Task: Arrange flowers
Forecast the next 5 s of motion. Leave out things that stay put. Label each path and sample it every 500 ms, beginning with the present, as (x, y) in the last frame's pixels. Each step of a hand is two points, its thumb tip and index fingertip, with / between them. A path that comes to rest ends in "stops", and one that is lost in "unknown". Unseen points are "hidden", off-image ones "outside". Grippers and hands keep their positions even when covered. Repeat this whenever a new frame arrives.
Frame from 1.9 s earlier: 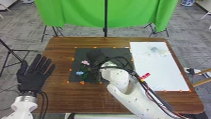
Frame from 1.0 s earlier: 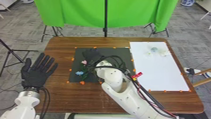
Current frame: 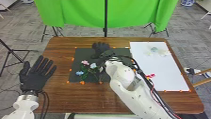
small cream flower head: (149, 54) hidden hidden (149, 54) hidden hidden (139, 56) (116, 61) (105, 66) (102, 70) (103, 72)
right robot hand: (91, 58)/(93, 46) (105, 41)/(106, 30) (130, 40)/(130, 33) (156, 49)/(155, 46) (152, 54)/(152, 50) (149, 59)/(148, 54) (139, 61)/(138, 55) (116, 64)/(116, 59) (105, 68)/(104, 63) (102, 71)/(101, 65) (105, 68)/(105, 59)

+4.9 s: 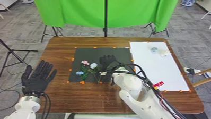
large white flower head: (164, 52) (164, 52) (164, 52) (162, 54) (158, 55) (151, 58) (151, 60) (150, 59) (131, 60) (120, 62) (121, 63)
left robot hand: (56, 70)/(51, 65) (57, 70)/(53, 64) (59, 69)/(55, 63) (62, 66)/(57, 61) (62, 65)/(58, 60) (62, 65)/(58, 59) (62, 65)/(58, 60) (62, 66)/(57, 61) stops
right robot hand: (102, 70)/(101, 63) (118, 56)/(121, 45) (155, 56)/(160, 46) (160, 57)/(163, 51) (155, 57)/(156, 52) (149, 57)/(148, 52) (149, 64)/(147, 61) (149, 66)/(148, 59) (130, 66)/(129, 58) (119, 67)/(118, 58) (119, 65)/(119, 56)

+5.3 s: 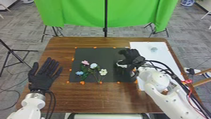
grey-blue flower head: (154, 50) (154, 50) hidden (154, 53) (145, 53) (134, 60) (127, 70) (129, 72) (131, 73) (133, 73) (131, 72)
left robot hand: (62, 68)/(58, 62) (62, 67)/(58, 62) (63, 67)/(59, 62) (63, 67)/(59, 62) (63, 67)/(59, 62) (61, 66)/(57, 61) (59, 65)/(54, 60) (53, 64)/(47, 59) (51, 64)/(45, 59) (51, 65)/(46, 60) (53, 66)/(47, 61)
right robot hand: (118, 63)/(119, 53) (146, 44)/(150, 36) (152, 50)/(152, 45) (152, 57)/(151, 52) (147, 61)/(144, 54) (138, 67)/(134, 59) (129, 73)/(128, 66) (129, 76)/(127, 69) (129, 74)/(130, 65) (134, 75)/(135, 66) (137, 76)/(137, 67)

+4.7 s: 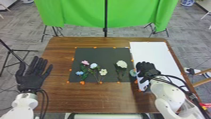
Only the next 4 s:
grey-blue flower head: (133, 73) (130, 72) (127, 71) stops
left robot hand: (52, 65)/(46, 60) (53, 66)/(48, 61) (54, 68)/(50, 62) (46, 62)/(42, 56) (38, 55)/(33, 50) (38, 50)/(31, 46) (45, 49)/(39, 45) (37, 47)/(31, 42) (33, 48)/(28, 43)
right robot hand: (138, 76)/(137, 68) (136, 76)/(137, 66) (134, 77)/(137, 64) (145, 57)/(147, 45) (151, 42)/(153, 32) (148, 42)/(153, 36) (151, 49)/(157, 42) (147, 48)/(153, 41) (145, 47)/(151, 40)

